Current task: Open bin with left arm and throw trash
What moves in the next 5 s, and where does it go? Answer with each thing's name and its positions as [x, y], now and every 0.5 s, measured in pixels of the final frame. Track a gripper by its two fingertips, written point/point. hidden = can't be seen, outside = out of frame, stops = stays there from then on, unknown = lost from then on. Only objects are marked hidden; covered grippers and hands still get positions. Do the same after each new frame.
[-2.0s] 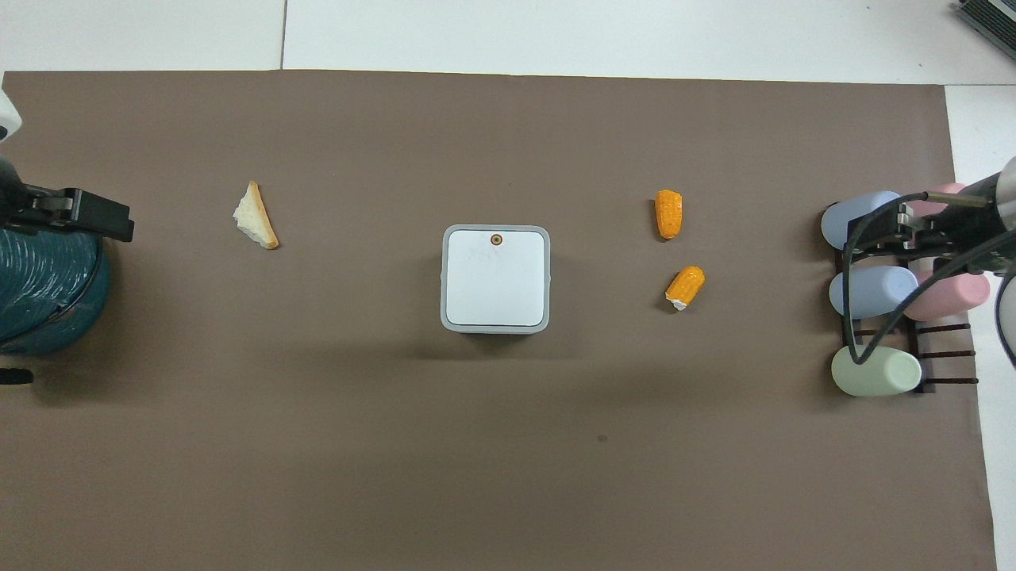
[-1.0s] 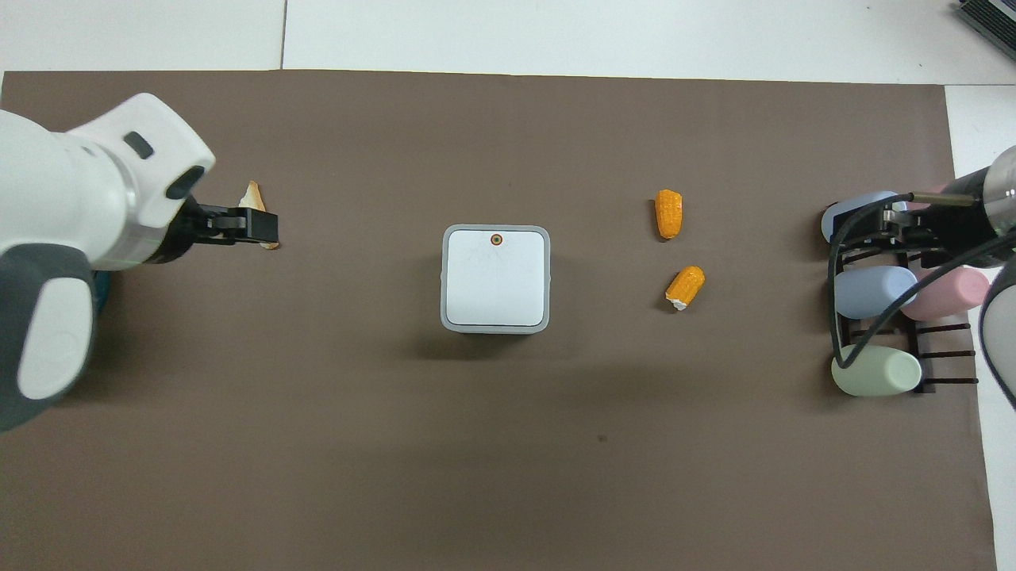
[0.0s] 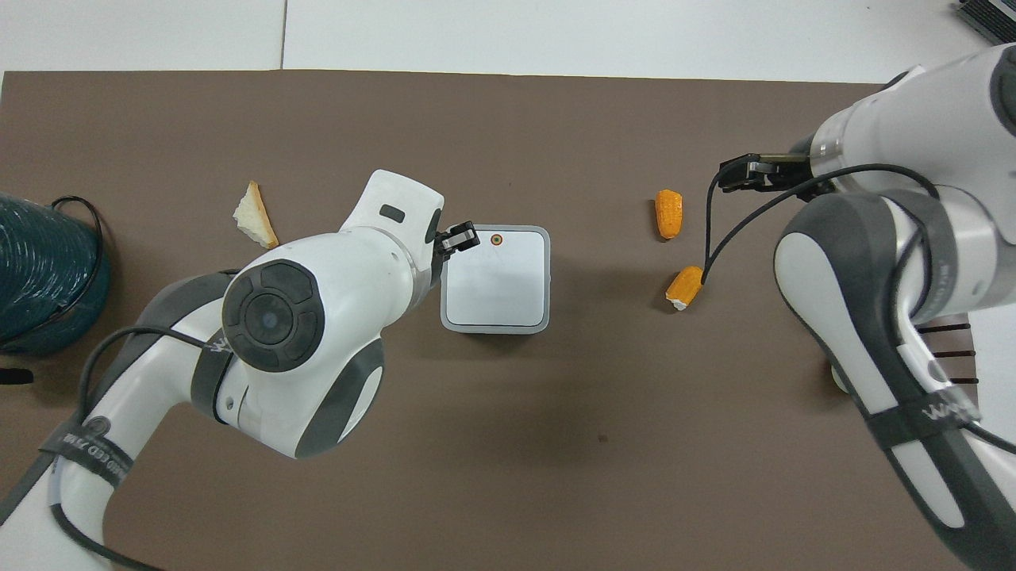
white bin lid: [495, 278] [495, 278] [495, 278] [495, 278] [495, 278] [495, 281] [495, 308] stops
orange corn piece: [668, 214] [668, 214] [668, 214] [668, 214] [672, 213] [696, 202] [691, 207] [583, 239] [526, 264] [509, 271] [487, 284]
robot's left gripper: [450, 237]/[436, 243] [476, 225]/[464, 231] [495, 230]/[484, 236] [501, 233]/[489, 238] [501, 232]/[491, 238] [481, 230]/[469, 236] [421, 208]/[409, 215] [324, 187]/[304, 197] [256, 192]/[200, 210] [268, 210]/[215, 222] [281, 220]/[234, 231]
robot's right gripper: [796, 191]/[729, 185] [732, 203]/[675, 200] [698, 209]/[645, 208] [681, 214]/[635, 214] [671, 209]/[650, 209] [703, 198]/[680, 197] [693, 211]/[669, 211] [583, 241]/[558, 242] [541, 261]/[516, 266] [538, 257]/[494, 266] [591, 231]/[527, 238]

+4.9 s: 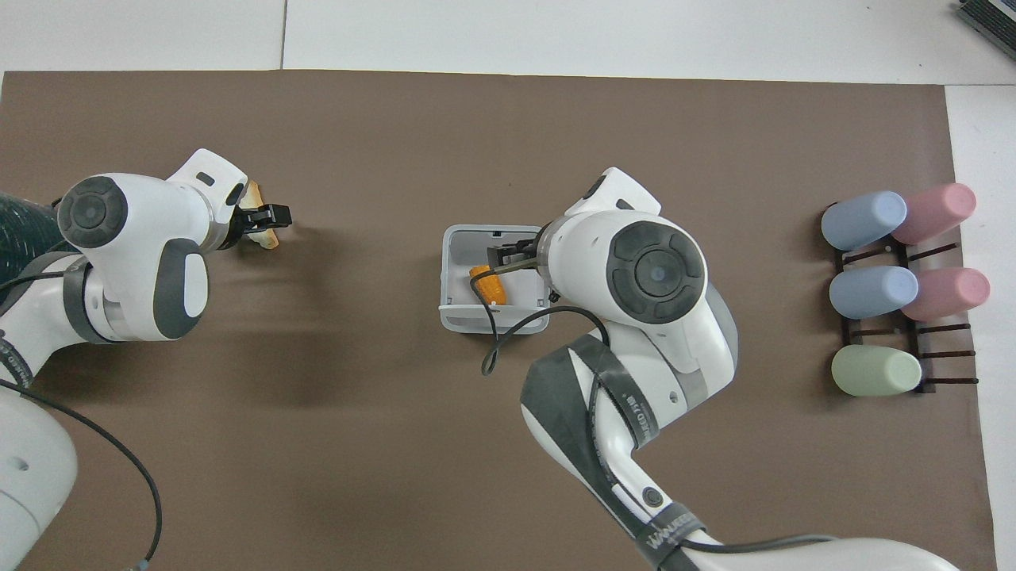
triangular bread piece: [256, 217] [256, 217] [256, 217] [258, 216] [252, 214] [251, 214] [271, 203] [342, 201] [405, 222] [484, 266] [491, 271]
orange corn piece with white tip: hidden [684, 287] [684, 287] [684, 287] [684, 287] [684, 287] [684, 287] [683, 287] [689, 270] [723, 242] [686, 247]
robot's left gripper: [279, 215]/[230, 226] [280, 223]/[235, 233] [279, 217]/[235, 227] [275, 217]/[238, 225] [261, 217]/[242, 222] [256, 218]/[246, 220] [273, 210]/[263, 212] [347, 207]/[337, 210] [416, 228]/[405, 231] [491, 270]/[480, 274] [499, 265]/[470, 275]
robot's right gripper: [565, 243]/[507, 252] [684, 220]/[617, 216] [776, 222]/[707, 209] [821, 229]/[751, 214] [789, 258]/[726, 244] [743, 271]/[689, 256] [707, 287]/[655, 273] [691, 289]/[663, 281] [695, 266]/[674, 260] [732, 239]/[706, 232] [682, 249]/[657, 243]

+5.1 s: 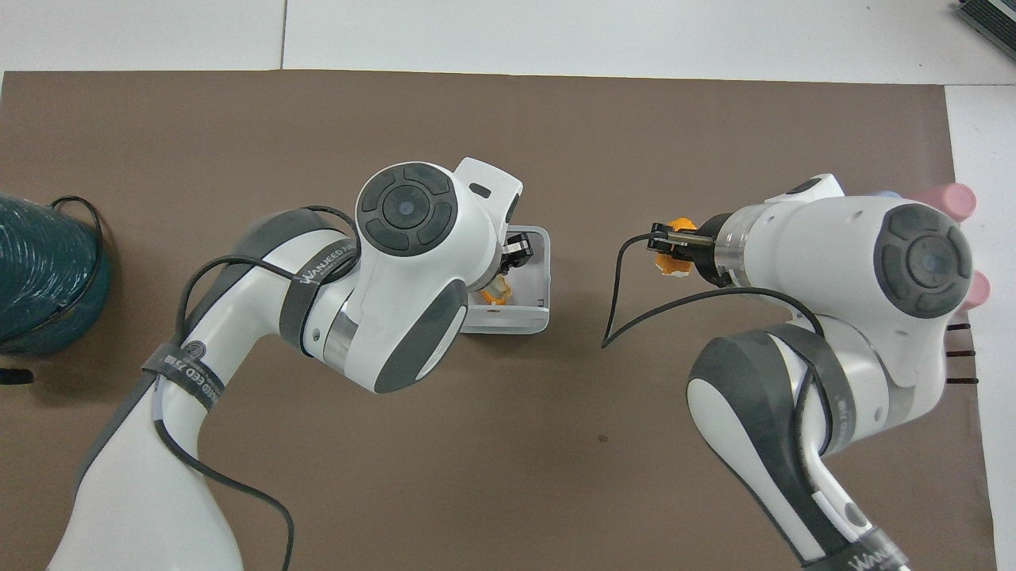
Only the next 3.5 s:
triangular bread piece: [491, 271] [475, 286] stops
orange corn piece with white tip: [676, 249] [639, 250] [558, 226] [516, 246] [506, 263] stops
robot's left gripper: [503, 261]/[464, 275] [480, 243]/[433, 262] [345, 211]/[296, 231] [176, 231]/[118, 243] [134, 284]/[68, 291] [152, 279]/[85, 285] [159, 277]/[70, 285] [153, 258]/[64, 267]
robot's right gripper: [672, 250]/[647, 244] [638, 247]/[612, 243] [579, 222]/[552, 218] [515, 249]/[489, 246] [533, 255]/[473, 248] [589, 223]/[524, 209] [758, 218]/[685, 198] [880, 243]/[800, 230]

